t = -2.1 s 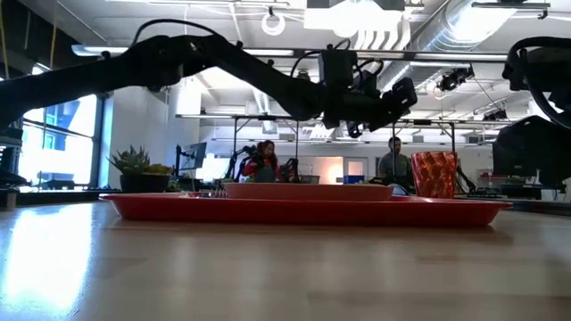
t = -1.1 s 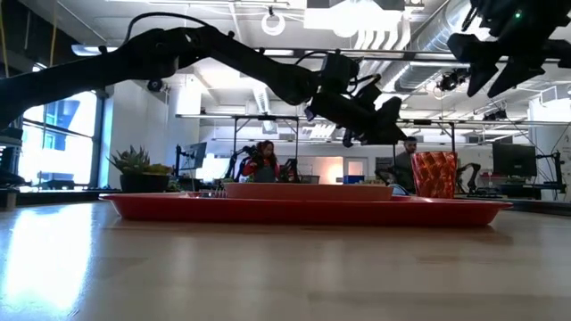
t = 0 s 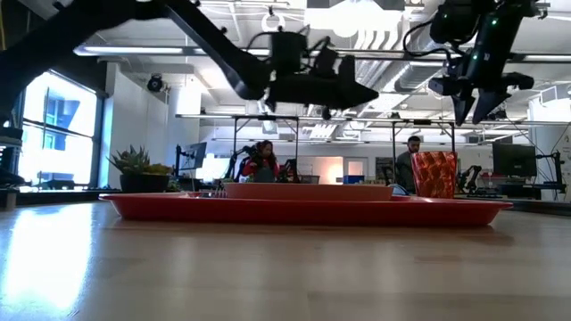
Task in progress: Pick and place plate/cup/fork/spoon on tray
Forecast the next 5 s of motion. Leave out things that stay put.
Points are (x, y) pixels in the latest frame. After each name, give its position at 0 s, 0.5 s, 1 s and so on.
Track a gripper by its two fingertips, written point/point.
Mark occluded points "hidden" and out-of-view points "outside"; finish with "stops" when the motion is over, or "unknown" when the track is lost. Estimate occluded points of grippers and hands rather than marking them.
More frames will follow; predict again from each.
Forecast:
red textured cup: (434, 176) (434, 176) (431, 170) (425, 161) (420, 152) (410, 154) (398, 163) (386, 172) stops
robot's left gripper: (379, 96)/(379, 96) (369, 107)/(371, 106) (373, 108)/(376, 107) (372, 118)/(375, 118) (371, 121)/(374, 120) (333, 93)/(336, 93) (319, 54)/(321, 54) (314, 61)/(317, 60) (279, 48)/(281, 47) (256, 58)/(256, 58) (202, 57)/(202, 57)
robot's right gripper: (460, 125)/(475, 124) (459, 145)/(474, 142) (448, 145)/(464, 144) (447, 167)/(462, 164) (448, 163)/(450, 163) (411, 129)/(411, 129) (399, 163)/(399, 163) (393, 156)/(402, 156) (400, 91)/(408, 93) (395, 53)/(395, 54) (426, 27)/(426, 27)

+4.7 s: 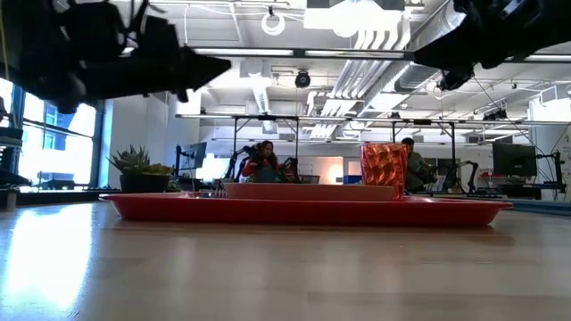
robot's left gripper: (234, 63)/(234, 63) (197, 55)/(197, 55) (198, 54)/(198, 54) (199, 61)/(199, 61) (185, 27)/(185, 27) (159, 48)/(159, 48) (151, 74)/(151, 74) stops
robot's right gripper: (413, 58)/(413, 58) (430, 22)/(430, 22) (443, 19)/(443, 19) (467, 33)/(467, 33) (470, 40)/(470, 40) (473, 52)/(473, 52) (472, 53)/(472, 53) (470, 62)/(469, 62) stops

